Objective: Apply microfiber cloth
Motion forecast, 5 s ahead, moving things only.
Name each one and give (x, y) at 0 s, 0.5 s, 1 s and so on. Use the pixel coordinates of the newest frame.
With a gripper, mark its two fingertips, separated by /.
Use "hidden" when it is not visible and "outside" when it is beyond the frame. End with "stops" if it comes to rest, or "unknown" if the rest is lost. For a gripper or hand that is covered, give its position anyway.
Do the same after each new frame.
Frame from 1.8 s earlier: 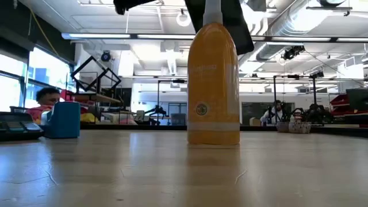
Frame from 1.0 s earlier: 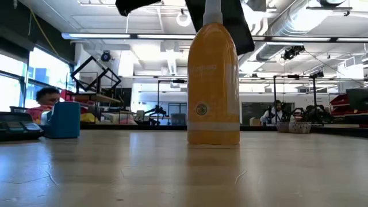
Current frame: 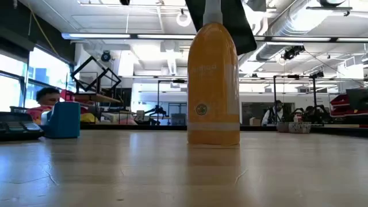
black smartphone: (222, 21) (222, 21) (224, 23) (239, 27) (252, 32) (260, 36) (268, 31) (271, 26) (260, 28) (259, 31) (269, 35)
left gripper: outside outside (162, 0)/(160, 4) (162, 0)/(160, 4) (162, 0)/(160, 4) (162, 0)/(160, 4) (162, 0)/(160, 2) (161, 0)/(159, 0) (161, 0)/(159, 4) (167, 0)/(168, 15) (181, 14)/(181, 28)

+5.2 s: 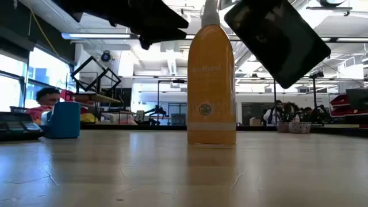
orange spray bottle: (211, 78) (211, 78) (211, 78) (211, 78) (211, 78) (211, 78) (210, 78) (211, 78) (212, 79) (215, 77) (223, 74)
black smartphone: (277, 38) (268, 38) (259, 38) (246, 36) (217, 33) (198, 36) (191, 43) (192, 49) (198, 46) (210, 42) (234, 40)
left gripper: (189, 24)/(187, 36) (202, 21)/(194, 35) (214, 18)/(202, 35) (224, 15)/(207, 33) (221, 13)/(203, 31) (217, 10)/(199, 28) (212, 5)/(193, 21) (216, 15)/(198, 28) (219, 20)/(202, 30) (226, 14)/(210, 26) (237, 1)/(224, 17)
right gripper: outside outside outside (226, 5)/(234, 0) (203, 8)/(210, 4) (188, 13)/(195, 10) (181, 20)/(188, 16) (184, 26)/(191, 22) (189, 23)/(196, 20) (198, 19)/(205, 15) (217, 13)/(224, 10)

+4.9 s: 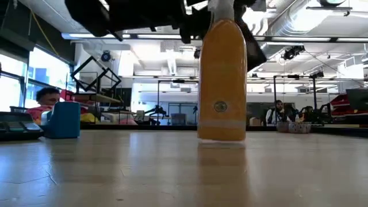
orange spray bottle: (223, 74) (225, 76) (228, 77) (230, 78) (228, 78) (220, 78) (222, 78) (228, 78) stops
black smartphone: (233, 39) (240, 43) (247, 46) (266, 42) (296, 28) (286, 32) (298, 27) (290, 27) (271, 26) (257, 30) (219, 44)
left gripper: (237, 0)/(224, 16) (237, 5)/(224, 23) (238, 10)/(223, 29) (230, 17)/(214, 32) (204, 13)/(193, 24) (203, 23)/(190, 31) (209, 10)/(198, 28) (223, 16)/(211, 36) (226, 10)/(213, 31) (230, 11)/(218, 32) (230, 12)/(219, 31)
right gripper: (216, 13)/(223, 9) (223, 16)/(230, 12) (229, 18)/(236, 15) (239, 15)/(246, 10) outside outside outside outside outside outside (202, 22)/(209, 18)

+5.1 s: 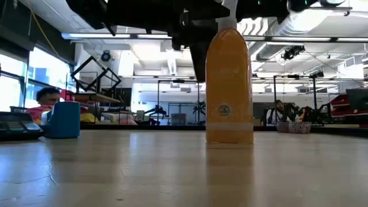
orange spray bottle: (229, 79) (229, 79) (229, 79) (228, 79) (225, 78) (227, 77) (219, 72) (204, 63) (182, 61) (175, 57) (174, 59)
black smartphone: (212, 47) (211, 49) (211, 51) (212, 52) (212, 43) (217, 37) (217, 30) (214, 23) (226, 39) hidden hidden
left gripper: (230, 13)/(219, 31) (234, 18)/(220, 34) (237, 22)/(221, 37) (237, 21)/(222, 36) (237, 23)/(223, 36) (237, 20)/(223, 36) (230, 13)/(217, 29) (218, 1)/(206, 17) (198, 0)/(189, 5) (189, 0)/(181, 0) (190, 0)/(180, 0)
right gripper: (202, 22)/(209, 18) (202, 27)/(209, 24) (203, 32)/(209, 28) (203, 32)/(210, 29) (204, 26)/(211, 23) (208, 20)/(215, 16) (208, 14)/(215, 10) (206, 8)/(214, 5) (209, 22)/(217, 20) (200, 28)/(206, 30) (187, 26)/(192, 32)

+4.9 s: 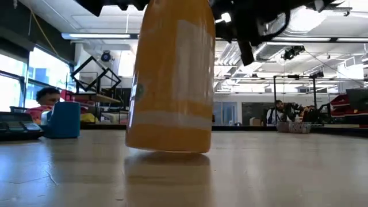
orange spray bottle: (174, 58) (177, 61) (181, 64) (176, 64) (182, 65) (187, 66) (192, 68) (200, 70) (200, 72) (192, 71) (183, 70)
black smartphone: hidden hidden hidden hidden (183, 32) (183, 32) (185, 32) (191, 35) (193, 37) hidden hidden
left gripper: (190, 0)/(181, 0) (189, 0)/(180, 0) (189, 0)/(179, 0) (185, 0)/(177, 0) (192, 0)/(184, 6) (193, 0)/(185, 7) (189, 0)/(180, 1) (200, 0)/(191, 12) (204, 1)/(191, 16) (188, 1)/(180, 15) (168, 0)/(167, 14)
right gripper: (186, 26)/(191, 32) (190, 25)/(195, 31) (194, 24)/(199, 30) (187, 27)/(192, 32) (184, 26)/(189, 32) (184, 26)/(189, 32) (187, 25)/(191, 31) (193, 28)/(198, 34) (194, 30)/(199, 35) (193, 29)/(197, 35) (190, 28)/(195, 35)

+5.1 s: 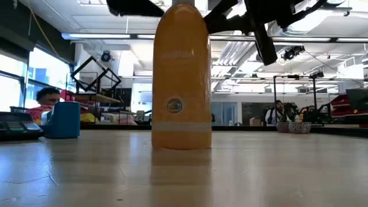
orange spray bottle: (182, 70) (181, 69) (178, 69) (181, 67) (185, 65) (187, 64) (189, 63) (190, 61) (178, 55) (178, 62) (177, 63)
black smartphone: hidden (179, 38) hidden hidden hidden hidden (174, 30) (168, 25) hidden hidden hidden
left gripper: (164, 0)/(165, 14) (170, 0)/(169, 13) (159, 0)/(158, 3) (163, 0)/(162, 2) (172, 0)/(169, 3) (179, 0)/(174, 7) (186, 0)/(179, 13) (186, 0)/(178, 9) (187, 0)/(179, 0) (178, 0)/(170, 0) outside
right gripper: (190, 28)/(194, 35) (183, 30)/(188, 36) (184, 32)/(189, 38) (189, 26)/(194, 32) (195, 18)/(199, 25) (191, 17)/(195, 24) (175, 21)/(179, 28) (173, 18)/(177, 25) (176, 17)/(181, 24) (189, 23)/(194, 30) (197, 33)/(201, 40)

